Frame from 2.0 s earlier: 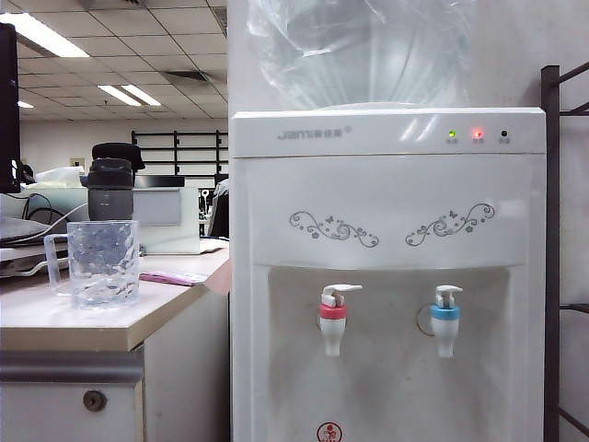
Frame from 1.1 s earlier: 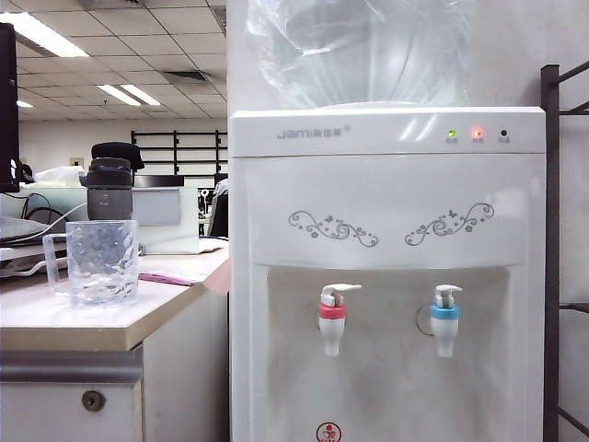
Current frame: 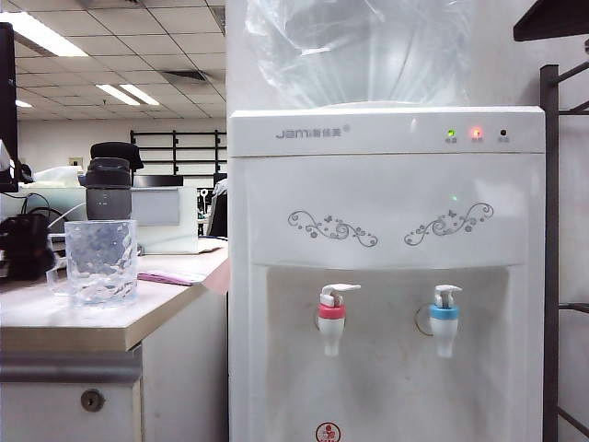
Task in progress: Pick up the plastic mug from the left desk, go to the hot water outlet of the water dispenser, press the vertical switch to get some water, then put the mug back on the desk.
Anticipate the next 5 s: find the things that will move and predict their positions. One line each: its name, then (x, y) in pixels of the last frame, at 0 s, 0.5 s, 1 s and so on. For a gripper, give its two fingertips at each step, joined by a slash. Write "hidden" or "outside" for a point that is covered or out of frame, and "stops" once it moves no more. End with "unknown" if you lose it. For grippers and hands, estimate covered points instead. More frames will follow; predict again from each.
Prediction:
clear plastic mug: (98, 263) (109, 263) (107, 262) (107, 262) (107, 262) (108, 261) (100, 269) (103, 274) (127, 270) (139, 305) (187, 322)
robot's left gripper: outside/(46, 262) outside/(63, 258) (53, 264)/(61, 264) (62, 260)/(66, 260) (62, 261)/(66, 261) (62, 259)/(67, 259) (46, 269)/(51, 269) (60, 269)/(65, 269) (89, 255)/(94, 255) (106, 284)/(110, 284) (150, 298)/(154, 298)
robot's right gripper: (517, 33)/(582, 50) (508, 56)/(575, 70) (504, 73)/(570, 85) stops

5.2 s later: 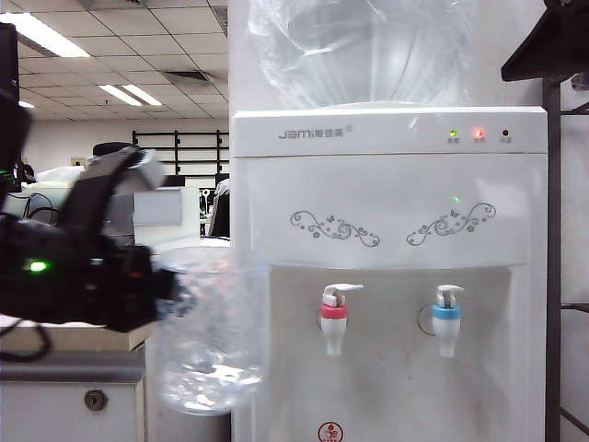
clear plastic mug: (211, 331) (278, 344) (320, 375) (322, 420) (341, 412) (344, 403) (330, 415) (346, 419) (381, 427) (387, 414) (387, 381)
robot's left gripper: (184, 298)/(189, 299) (257, 296)/(262, 297) (288, 338)/(293, 339) (283, 395)/(288, 397) (312, 382)/(317, 384) (304, 385)/(309, 387) (292, 388)/(296, 390) (293, 390)/(297, 392) (342, 402)/(346, 403) (349, 389)/(353, 391) (346, 351)/(351, 352)

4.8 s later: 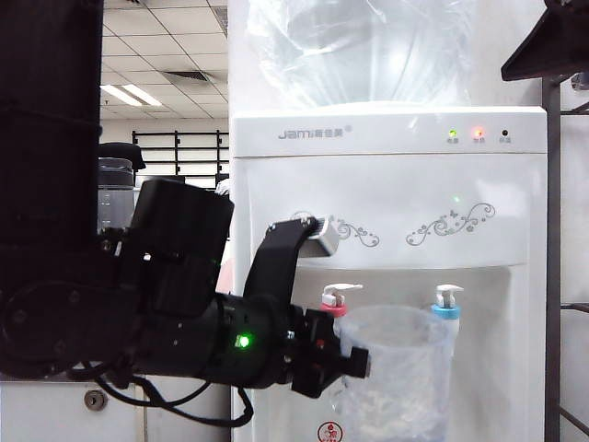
clear plastic mug: (393, 382) (379, 381) (344, 388) (331, 407) (328, 410) (329, 410) (327, 418) (323, 431) (336, 399) (339, 396) (338, 392)
robot's left gripper: (353, 355)/(358, 356) (327, 348)/(332, 349) (280, 364)/(285, 364) (266, 396)/(271, 397) (270, 406)/(276, 406) (269, 412)/(275, 412) (264, 425)/(270, 425) (259, 435)/(265, 435) (276, 401)/(281, 401) (269, 390)/(274, 389) (264, 387)/(269, 386)

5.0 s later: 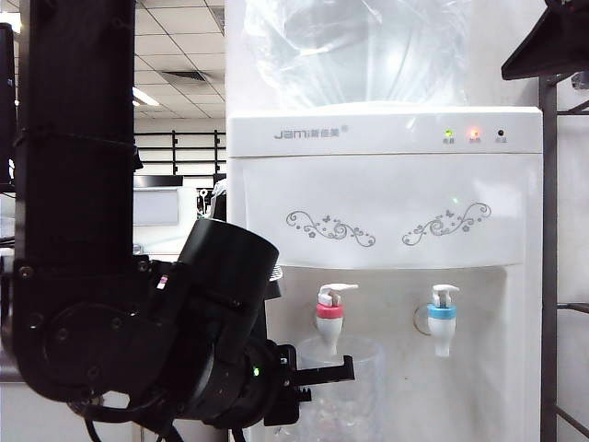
robot's right gripper: (505, 72)/(572, 85) (505, 72)/(572, 84) (508, 72)/(537, 85) (443, 142)/(444, 142) (363, 233)/(364, 233) (338, 250)/(339, 250) (334, 262)/(335, 263) (341, 282)/(342, 282) (344, 291)/(345, 291) (341, 300)/(342, 300) (344, 309)/(345, 309)

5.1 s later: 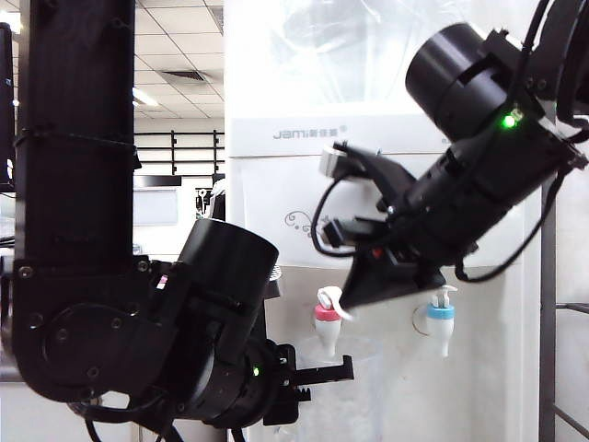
robot's right gripper: (346, 314)/(347, 314) (354, 331)/(355, 331) (353, 329)/(354, 329) (351, 325)/(352, 325) (349, 321)/(350, 321) (351, 312)/(352, 312) (376, 233)/(377, 233) (437, 72)/(438, 72) outside (467, 28)/(468, 29) (467, 28)/(468, 29)

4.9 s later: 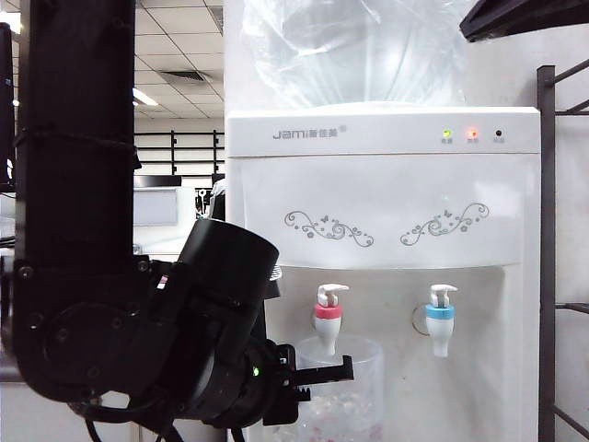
clear plastic mug: (338, 392) (336, 393) (326, 398) (312, 405) (306, 417) (307, 439) (296, 435) (276, 417) (267, 367) (239, 326) (203, 266)
robot's left gripper: (263, 386)/(268, 386) (263, 386)/(269, 386) (257, 396)/(263, 396) (248, 395)/(254, 394) (244, 403)/(250, 402) (245, 429)/(251, 429) (251, 411)/(257, 411) (209, 401)/(215, 401) (207, 342)/(213, 342) (178, 315)/(184, 315) (142, 256)/(148, 255)

